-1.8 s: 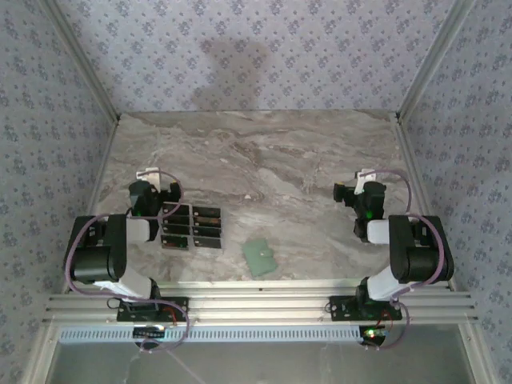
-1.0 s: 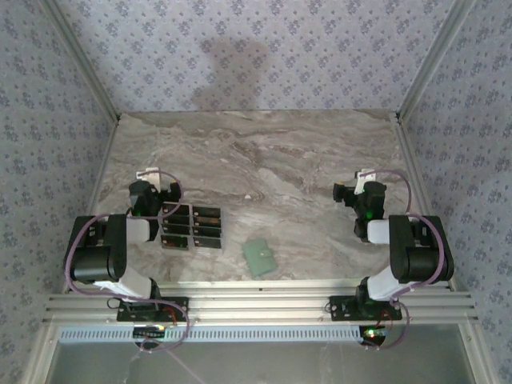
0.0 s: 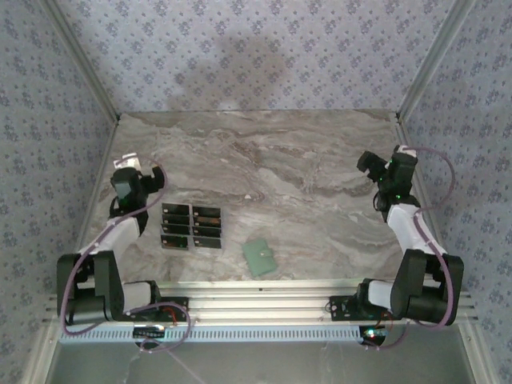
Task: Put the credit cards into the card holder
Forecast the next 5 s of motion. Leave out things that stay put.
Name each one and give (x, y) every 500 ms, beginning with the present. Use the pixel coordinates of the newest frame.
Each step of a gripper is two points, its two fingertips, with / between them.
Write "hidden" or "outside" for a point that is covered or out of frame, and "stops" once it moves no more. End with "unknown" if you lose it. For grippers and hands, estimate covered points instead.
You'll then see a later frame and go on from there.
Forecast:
clear tiered rack with black credit cards: (191, 226) (191, 226) (191, 226) (191, 226) (191, 226) (191, 226) (193, 224) (194, 222) (198, 217) (209, 208) (228, 198)
robot's left gripper: (126, 175)/(155, 167) (126, 168)/(154, 154) (146, 208)/(171, 193) (150, 216)/(174, 201) (154, 209)/(177, 195) (156, 209)/(179, 195) (158, 208)/(181, 195) (161, 207)/(183, 195) (165, 206)/(186, 194) (176, 199)/(197, 187) (197, 185)/(219, 177)
robot's right gripper: (367, 156)/(391, 170) (301, 188)/(320, 189) (256, 224)/(275, 219) (231, 232)/(251, 226) (220, 235)/(240, 229) (215, 232)/(233, 227) (214, 232)/(231, 228) (217, 227)/(231, 224) (226, 211)/(240, 210) (236, 202)/(250, 202) (251, 196)/(264, 197)

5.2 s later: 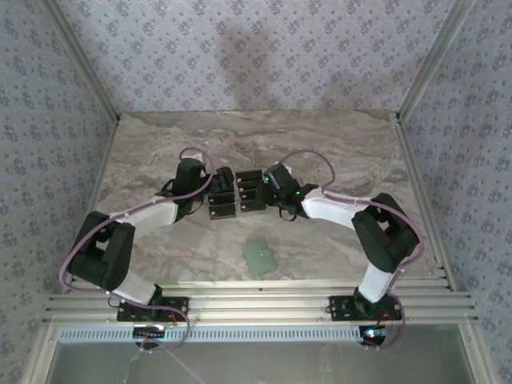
clear tiered rack with black credit cards: (237, 194) (261, 188) (282, 184) (285, 183) stops
robot's left gripper: (206, 181)/(229, 173) (233, 172)/(256, 167) (257, 162)/(280, 159) (261, 163)/(284, 160) (238, 157)/(262, 151) (189, 185)/(214, 174) (180, 211)/(204, 199) (179, 211)/(204, 199) (179, 211)/(204, 199) (185, 211)/(209, 200) (191, 213)/(215, 202)
robot's right gripper: (262, 193)/(275, 194) (283, 190)/(296, 193) (309, 189)/(322, 195) (307, 192)/(321, 198) (297, 193)/(313, 197) (264, 241)/(280, 237) (257, 248)/(271, 243) (259, 253)/(271, 248) (263, 252)/(263, 252) (259, 238)/(260, 238) (247, 234)/(259, 231)

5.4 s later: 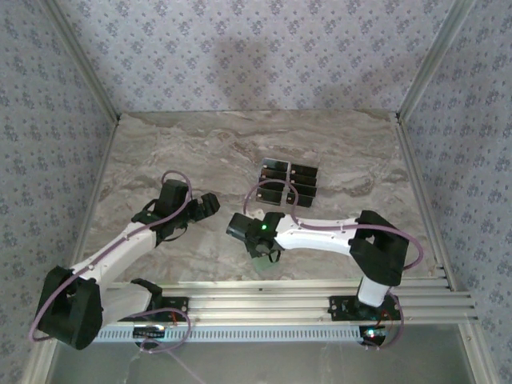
green card holder wallet: (261, 251) (262, 254) (257, 245) (253, 236) (249, 227) (241, 222) (240, 222) (238, 222) (243, 226) (244, 227) (245, 230)
robot's left gripper: (191, 213)/(214, 203) (191, 213)/(214, 203) (191, 213)/(214, 203) (192, 214)/(215, 203) (200, 211)/(221, 200) (212, 215)/(232, 206) (225, 210)/(234, 206) (233, 207)/(234, 207) (226, 209)/(239, 204) (220, 212)/(237, 206) (219, 212)/(237, 206)
robot's right gripper: (257, 246)/(269, 242) (260, 249)/(272, 244) (265, 250)/(269, 248) (267, 245)/(267, 245) (253, 227)/(254, 227) (244, 219)/(244, 218) (243, 220)/(243, 220) (249, 220)/(250, 220) (260, 218)/(261, 218) (255, 220)/(256, 220) (249, 217)/(250, 217)

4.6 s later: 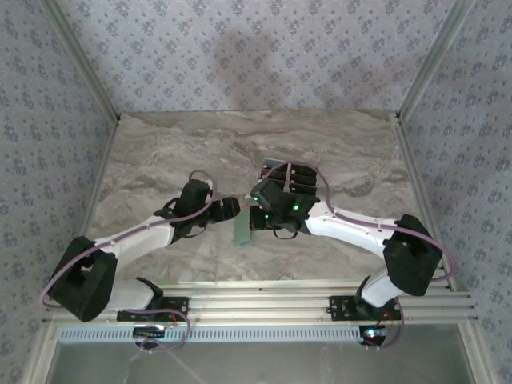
green card holder wallet: (243, 227) (245, 231) stops
robot's left gripper: (220, 211)/(237, 206) (219, 213)/(237, 207) (210, 224)/(228, 219) (209, 226)/(227, 222) (209, 224)/(227, 219) (209, 223)/(227, 218) (207, 226)/(225, 220) (211, 227)/(226, 222) (219, 224)/(228, 222) (223, 223)/(228, 222) (228, 219)/(228, 219)
robot's right gripper: (253, 220)/(254, 220) (249, 217)/(250, 216) (260, 220)/(261, 220) (282, 240)/(283, 240) (280, 236)/(288, 237) (263, 230)/(268, 230) (260, 237)/(264, 236) stops

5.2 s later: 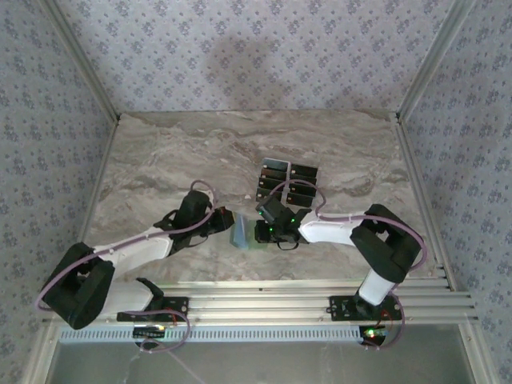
robot's left gripper: (234, 217)/(234, 217) (246, 218)/(246, 218) (241, 216)/(241, 216) (238, 217)/(238, 217) (237, 217)/(237, 217) (236, 218)/(236, 218) (231, 220)/(231, 220) (227, 226)/(227, 226) stops
robot's right gripper: (258, 235)/(262, 235) (259, 234)/(263, 234) (273, 235)/(278, 235) (275, 235)/(287, 235) (266, 235)/(280, 234) (270, 230)/(283, 231) (279, 226)/(290, 229) (276, 226)/(285, 227) (249, 226)/(257, 226) (272, 232)/(280, 232) (278, 235)/(285, 236)

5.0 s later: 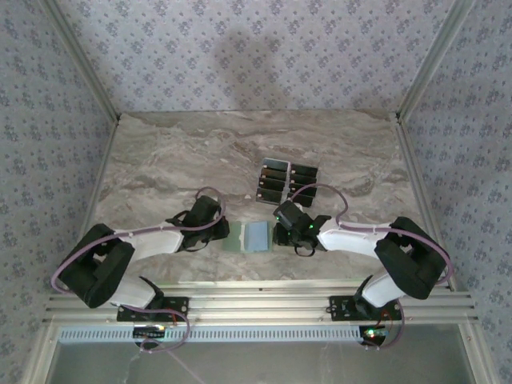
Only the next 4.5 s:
robot's left gripper: (224, 228)/(226, 228) (211, 228)/(230, 225) (203, 219)/(225, 217) (208, 228)/(222, 228) (209, 234)/(219, 234) (209, 234)/(219, 234) (209, 234)/(219, 234) (206, 235)/(217, 235) stops
robot's right gripper: (278, 235)/(285, 236) (277, 235)/(285, 235) (256, 226)/(267, 226) (256, 233)/(267, 233) (252, 233)/(263, 233) (245, 234)/(256, 235) (232, 229)/(242, 229) (224, 230)/(234, 230) (250, 229)/(263, 228) (251, 233)/(263, 232)

